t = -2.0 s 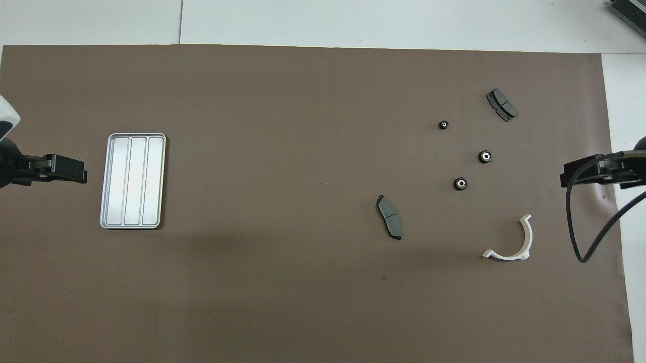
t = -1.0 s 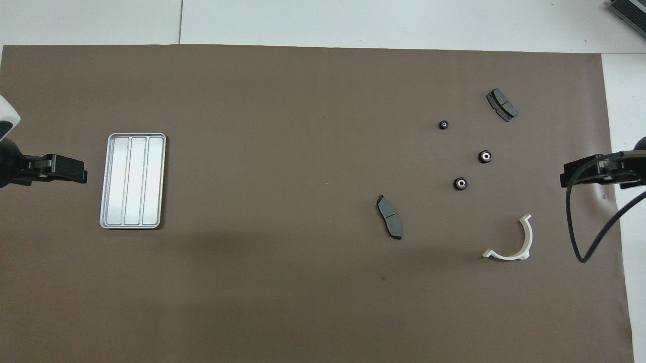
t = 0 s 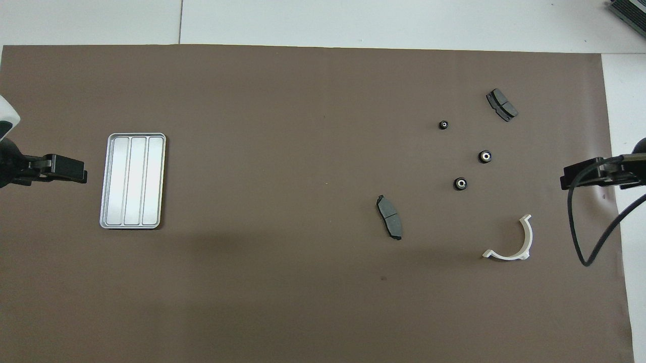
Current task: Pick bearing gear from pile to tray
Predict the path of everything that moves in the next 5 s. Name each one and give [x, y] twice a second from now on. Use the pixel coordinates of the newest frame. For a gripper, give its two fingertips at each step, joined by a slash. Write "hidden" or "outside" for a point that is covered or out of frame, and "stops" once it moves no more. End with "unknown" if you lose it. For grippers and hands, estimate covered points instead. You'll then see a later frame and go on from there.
robot's right gripper: [622, 182]/[567, 182] [630, 173]/[575, 172] [558, 146]/[516, 147] [521, 146]/[485, 149] [505, 156]/[471, 159] [502, 154]/[473, 157] [497, 156]/[476, 158] [492, 155]/[479, 157] [499, 153]/[486, 154] [425, 152]/[411, 151] [336, 172]/[323, 168]

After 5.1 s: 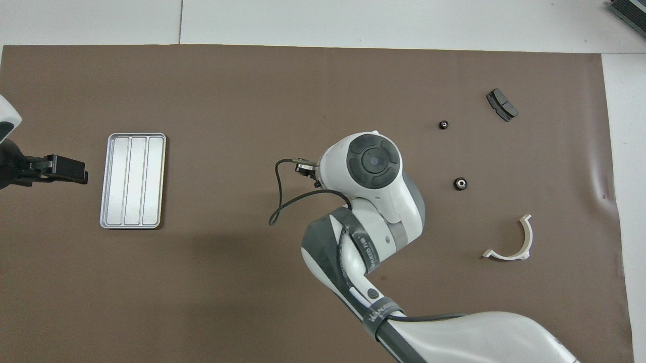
robot's left gripper: [78, 176]/[25, 179] [78, 176]/[25, 178] [76, 174]/[22, 177] [145, 163]/[94, 168] [247, 150]/[201, 156] [293, 145]/[253, 151] [313, 164]/[277, 171] [314, 183]/[281, 192] [309, 189]/[284, 196] [306, 191]/[288, 196] [303, 191]/[291, 195]
robot's right gripper: [327, 178]/[314, 174] [305, 201]/[292, 198] [324, 196]/[290, 187] [424, 162]/[384, 156] [478, 160]/[444, 169] [479, 174]/[449, 188] [476, 181]/[454, 192] [473, 182]/[455, 191] stops

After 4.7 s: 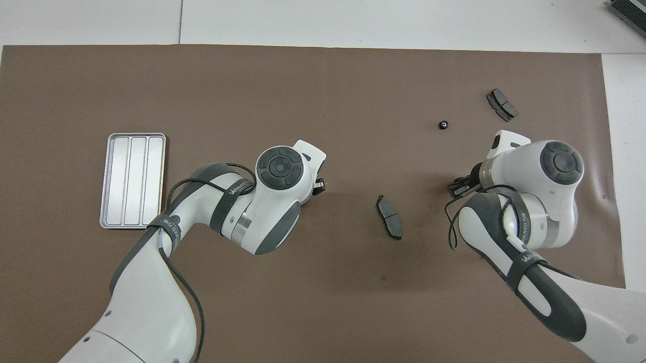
black bearing gear: hidden hidden hidden [182, 156] [122, 166] [127, 174] [133, 176] hidden hidden [135, 176] [135, 176]
black bearing gear: [460, 184] [460, 184] [460, 184] hidden hidden hidden [304, 188] stops
robot's left gripper: [305, 191]/[289, 195] [303, 191]/[291, 195] [281, 168]/[268, 172] [184, 144]/[170, 147] [121, 159]/[107, 159] [133, 170]/[119, 170] [144, 166]/[107, 164] [206, 151]/[171, 153] [283, 155]/[250, 159] [308, 167]/[277, 169] [315, 178]/[286, 178]
robot's right gripper: [470, 178]/[453, 186] [469, 179]/[454, 187] [466, 179]/[455, 184] [449, 160]/[435, 162] [373, 159]/[360, 156] [313, 184]/[300, 180] [322, 187]/[293, 180] [403, 146]/[367, 139] [452, 124]/[417, 126] [461, 120]/[428, 128] [462, 126]/[433, 131]

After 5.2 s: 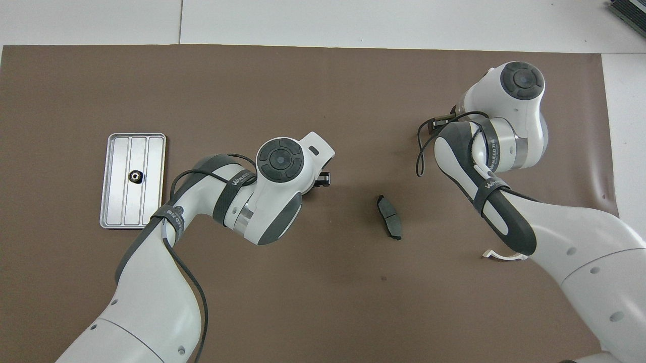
black bearing gear: hidden hidden hidden hidden hidden hidden hidden [145, 174] [118, 203] [128, 202] [128, 202]
robot's left gripper: [315, 179]/[287, 180] [315, 179]/[288, 179] [313, 178]/[291, 178] [309, 179]/[294, 179] [307, 178]/[296, 179] [294, 170]/[282, 171] [216, 141]/[204, 143] [141, 162]/[130, 162] [124, 193]/[112, 191] [126, 194]/[104, 190] [148, 180]/[121, 177]
robot's right gripper: [460, 127]/[436, 130] [455, 127]/[437, 128] [453, 121]/[436, 123] [452, 121]/[435, 122] [452, 123]/[435, 125] [451, 123]/[438, 124] [448, 123]/[440, 123] [414, 126]/[405, 125] [332, 161]/[323, 158] [304, 185]/[295, 183] [311, 189]/[294, 185]

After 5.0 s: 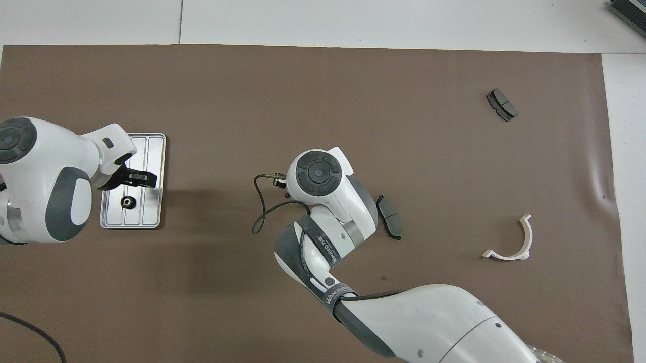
small black bearing gear: hidden [301, 190] [301, 190] [301, 190] hidden hidden hidden hidden hidden hidden [152, 157]
robot's left gripper: [147, 181]/[120, 177] [207, 165]/[181, 166] [281, 163]/[257, 165] [304, 172]/[283, 172] [307, 178]/[288, 178] [308, 182]/[289, 181] [307, 182]/[291, 182] [303, 183]/[294, 183] [299, 181]/[291, 181] [227, 147]/[218, 148] [146, 154]/[137, 153]
robot's right gripper: [310, 189]/[294, 186] [372, 148]/[335, 138] [474, 119]/[434, 109] [556, 125]/[510, 117] [633, 153]/[579, 147] outside/[592, 163] outside/[590, 173] [631, 174]/[574, 172] stops

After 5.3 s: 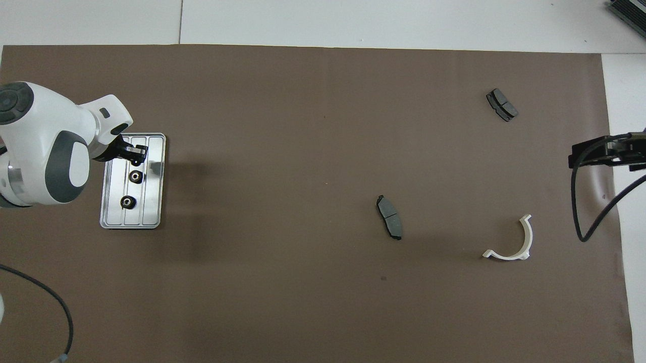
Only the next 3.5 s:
small black bearing gear: [135, 161] [148, 162] stops
robot's left gripper: [138, 155]/[130, 154] [146, 151]/[124, 148] [136, 145]/[111, 142] [90, 150]/[49, 146] [55, 162]/outside [72, 172]/[17, 166] [71, 169]/[16, 162] [71, 152]/[14, 152]

